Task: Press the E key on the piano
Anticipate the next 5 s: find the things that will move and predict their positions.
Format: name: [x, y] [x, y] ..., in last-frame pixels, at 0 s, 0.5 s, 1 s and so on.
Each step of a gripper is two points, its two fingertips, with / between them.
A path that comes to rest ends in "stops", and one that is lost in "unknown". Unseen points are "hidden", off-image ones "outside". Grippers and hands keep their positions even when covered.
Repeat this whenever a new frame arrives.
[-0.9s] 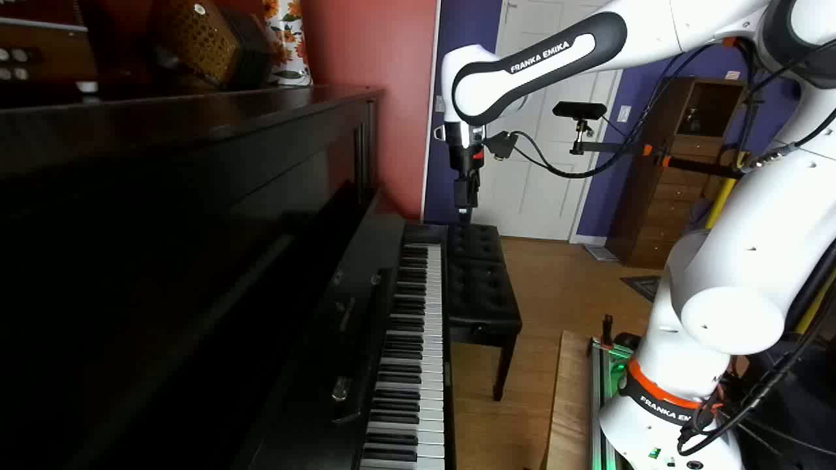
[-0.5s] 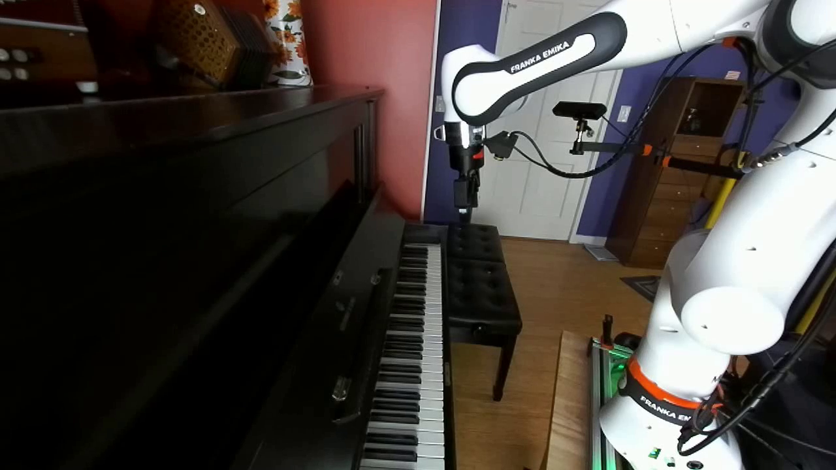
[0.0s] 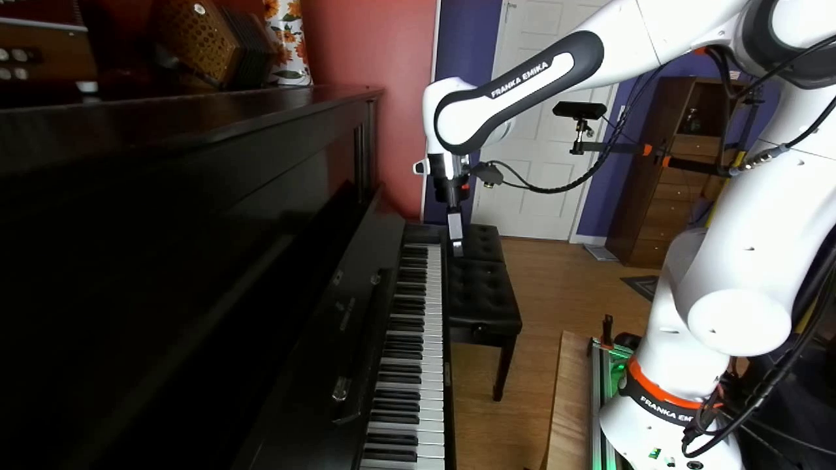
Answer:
gripper: [458, 241]/[460, 255] [445, 285]/[457, 298] [444, 286]/[456, 299] [442, 296]/[449, 308] [446, 312]/[448, 315] [444, 319]/[444, 319] [440, 322]/[440, 322] [437, 323]/[437, 324] stops

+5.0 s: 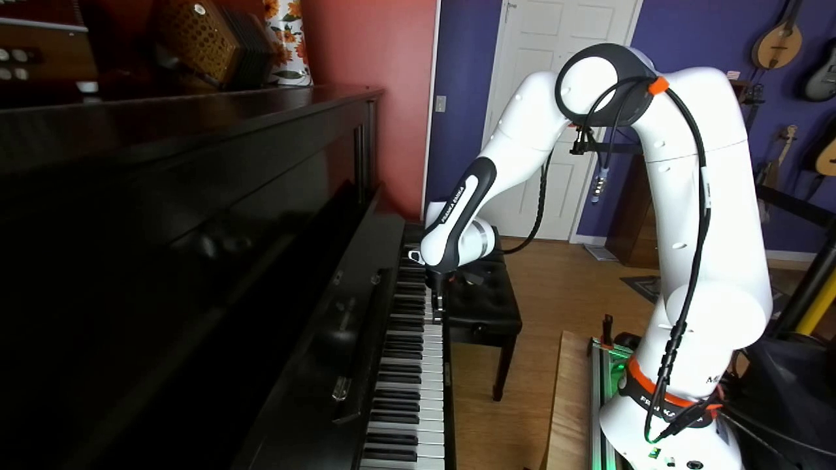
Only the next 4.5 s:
gripper: [436, 327]/[436, 328] [436, 327]/[436, 328] [435, 326]/[435, 327] [431, 320]/[431, 320] [430, 310]/[431, 316] [432, 295]/[434, 310] [432, 285]/[434, 301] [431, 270]/[432, 288] [438, 254]/[438, 274] [443, 246]/[443, 267]

